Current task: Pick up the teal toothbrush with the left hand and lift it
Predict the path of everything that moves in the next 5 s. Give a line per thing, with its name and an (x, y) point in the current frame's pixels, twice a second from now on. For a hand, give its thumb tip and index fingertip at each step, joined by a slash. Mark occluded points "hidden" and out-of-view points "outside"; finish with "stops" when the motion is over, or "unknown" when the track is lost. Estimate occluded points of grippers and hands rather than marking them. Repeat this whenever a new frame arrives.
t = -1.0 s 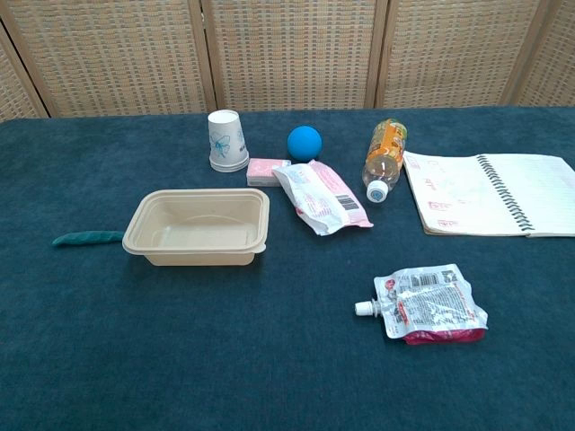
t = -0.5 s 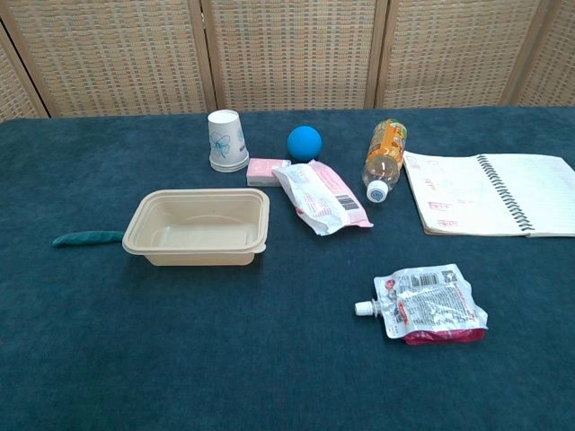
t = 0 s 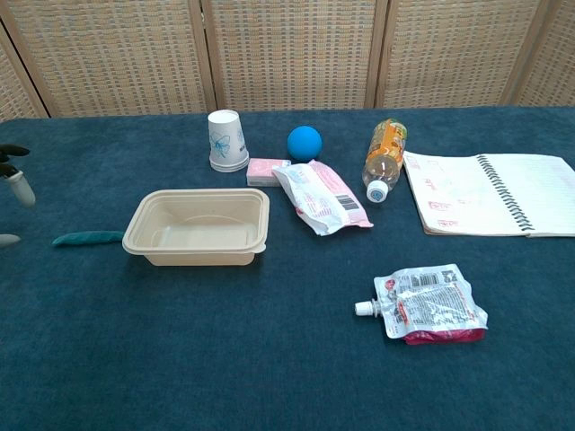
teal modelling clay stick: (91, 238) (91, 238) (91, 238) (91, 238) (90, 238) (87, 232) (82, 202) (151, 131) (312, 88) (388, 84) (416, 82)
left robot hand: (19, 238)/(31, 204) (56, 245)/(63, 226) (71, 246)/(78, 230) (73, 244)/(79, 231) (71, 245)/(75, 233) (68, 237)/(72, 227) (61, 208)/(66, 198) (129, 142)/(137, 130) (285, 108)/(292, 95) (361, 107)/(366, 97) (391, 104)/(395, 95)
right robot hand: outside outside outside outside outside outside outside outside outside (500, 75)/(462, 9) (459, 85)/(428, 26)

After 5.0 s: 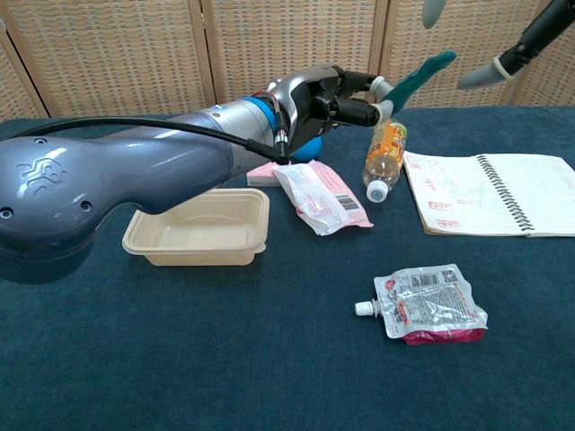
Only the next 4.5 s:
teal modelling clay stick: (416, 82) (419, 88) (419, 84) (418, 81) (418, 80) (419, 77) (412, 73) (385, 68) (256, 71) (102, 81)
left robot hand: (391, 104)/(395, 95) (392, 110)/(401, 104) (397, 110)/(406, 106) (400, 114)/(409, 108) (399, 114)/(408, 108) (396, 110)/(404, 104) (367, 102)/(375, 97) (287, 85)/(295, 81) (158, 55)/(166, 53) (66, 32)/(74, 32)
right robot hand: (459, 85)/(428, 26) (446, 87)/(425, 35) (429, 77)/(419, 35) (427, 69)/(421, 42) (427, 66)/(424, 48) (431, 62)/(431, 50) (447, 57)/(448, 46) (481, 54)/(482, 46) (533, 66)/(532, 57) (571, 76)/(570, 66)

